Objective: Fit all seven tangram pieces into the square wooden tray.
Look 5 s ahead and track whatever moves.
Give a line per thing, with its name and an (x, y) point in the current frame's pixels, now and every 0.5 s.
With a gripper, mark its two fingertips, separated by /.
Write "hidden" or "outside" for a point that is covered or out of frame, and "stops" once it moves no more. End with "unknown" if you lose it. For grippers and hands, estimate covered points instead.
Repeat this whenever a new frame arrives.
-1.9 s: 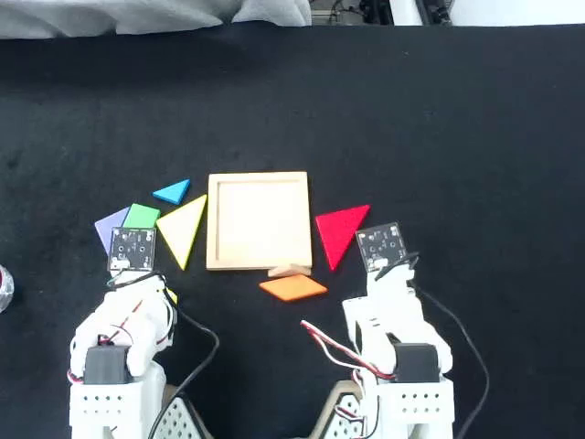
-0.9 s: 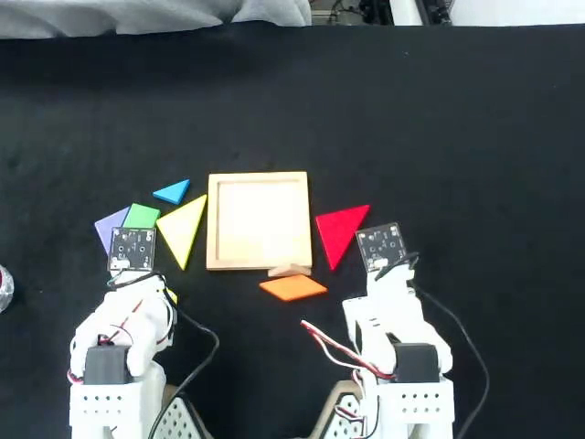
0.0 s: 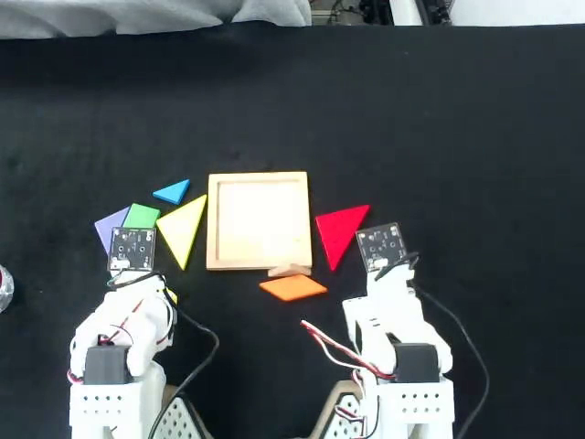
right gripper: (370, 256)/(382, 253) (370, 256)/(382, 253) (370, 256)/(382, 253) (370, 256)/(382, 253) (370, 256)/(382, 253) (370, 256)/(382, 253) (356, 251)/(369, 248) (321, 256)/(334, 251) (286, 286)/(295, 278) (278, 287)/(287, 279) (282, 280)/(292, 273)

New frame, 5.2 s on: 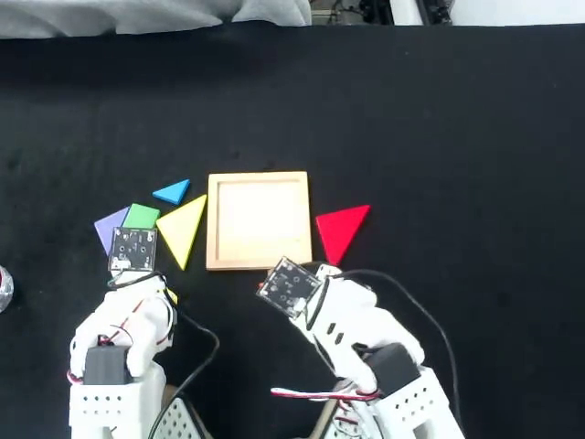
left gripper: (137, 267)/(168, 285) (137, 267)/(168, 285) (135, 263)/(167, 279) (116, 246)/(147, 251) (107, 226)/(136, 223) (141, 222)/(168, 226) (156, 232)/(182, 237) (158, 238)/(185, 244) (161, 237)/(194, 245) (164, 236)/(203, 247) (160, 236)/(201, 248)
right gripper: (282, 280)/(292, 273) (286, 269)/(304, 261) (301, 256)/(324, 248) (320, 246)/(344, 238) (315, 253)/(336, 244) (300, 265)/(316, 255) (303, 264)/(319, 254) (321, 253)/(338, 244) (327, 247)/(346, 240) (333, 242)/(353, 235) (335, 241)/(355, 234)

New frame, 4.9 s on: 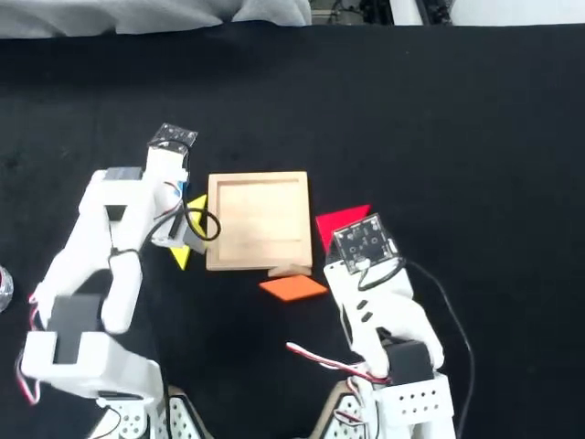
large yellow triangle: (182, 229) (183, 228) (184, 228) (185, 229) (186, 230) (186, 230) (185, 232) (184, 232) (182, 229) (184, 240) (206, 295)
left gripper: (162, 238)/(203, 251) (155, 227)/(195, 236) (153, 223)/(194, 233) (155, 223)/(199, 238) (155, 232)/(204, 236) (154, 236)/(205, 233) (154, 233)/(204, 234) (155, 229)/(203, 234) (156, 224)/(201, 231) (161, 215)/(200, 223) (187, 204)/(211, 217)
right gripper: (335, 241)/(355, 234) (335, 241)/(355, 234) (335, 241)/(355, 234) (335, 241)/(355, 234) (335, 241)/(355, 234) (335, 241)/(355, 234) (335, 241)/(355, 234) (335, 241)/(355, 234) (335, 241)/(355, 234) (337, 239)/(358, 233) (350, 234)/(372, 229)

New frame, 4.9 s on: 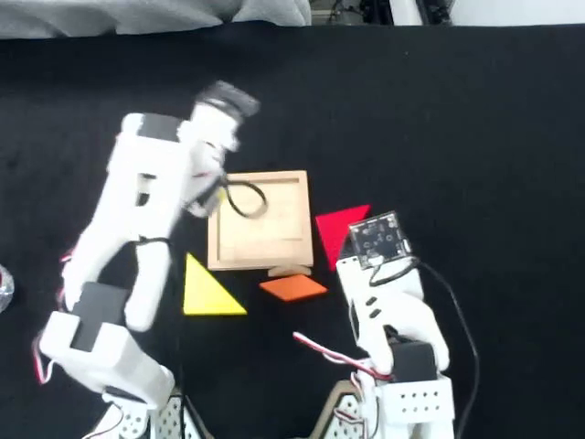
large yellow triangle: (206, 294) (206, 296) (206, 296) (206, 296) (206, 296) (206, 296) (203, 292) (192, 273) (175, 257) stops
left gripper: (192, 199)/(216, 211) (167, 223)/(191, 238) (158, 264)/(182, 281) (198, 293)/(222, 317) (222, 297)/(244, 327) (220, 296)/(236, 329) (212, 291)/(225, 326) (185, 271)/(196, 305) (150, 256)/(162, 286) (131, 248)/(150, 276) (138, 249)/(161, 277)

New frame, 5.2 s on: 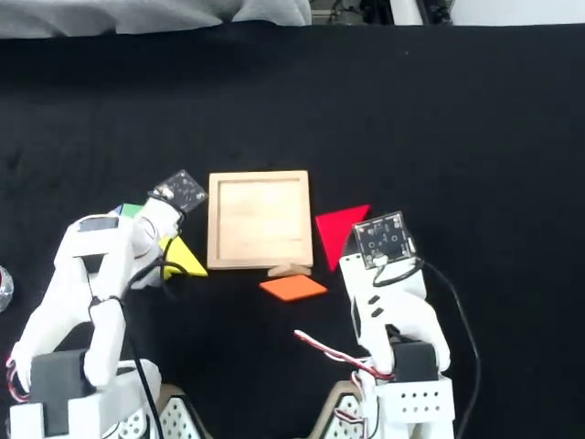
large yellow triangle: (172, 254) (168, 244) stops
left gripper: (144, 251)/(167, 278) (139, 238)/(159, 266) (134, 241)/(151, 271) (146, 279)/(158, 319) (165, 273)/(186, 305) (131, 265)/(177, 252) (135, 263)/(191, 230) (134, 261)/(188, 226) (135, 260)/(188, 226) (138, 262)/(188, 228) (139, 263)/(188, 227)

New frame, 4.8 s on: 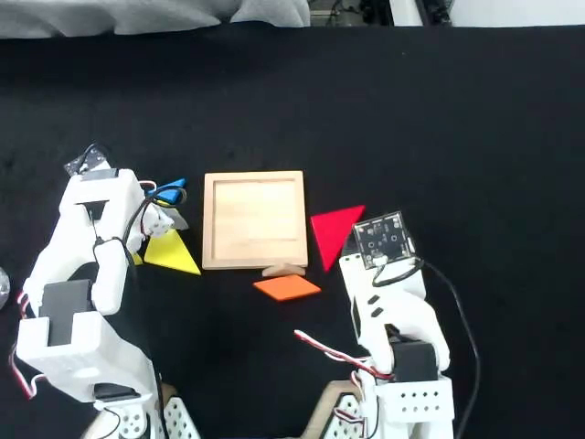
large yellow triangle: (168, 247) (168, 247) (168, 248) (168, 249) (168, 249) (168, 249) (168, 247) (172, 244) (189, 234) (231, 232) (261, 227)
left gripper: (139, 263)/(187, 227) (139, 263)/(188, 228) (138, 269)/(188, 234) (136, 275)/(187, 240) (136, 275)/(187, 241) (143, 274)/(194, 241) (143, 270)/(190, 240) (148, 262)/(190, 241) (169, 240)/(204, 245) (215, 223)/(231, 247) (249, 212)/(255, 243)
right gripper: (353, 231)/(376, 228) (353, 231)/(376, 228) (353, 231)/(376, 228) (353, 231)/(376, 228) (353, 231)/(376, 228) (353, 231)/(376, 228) (353, 231)/(376, 228) (354, 231)/(378, 227) (362, 227)/(387, 224) (403, 215)/(433, 218) (429, 207)/(462, 213)

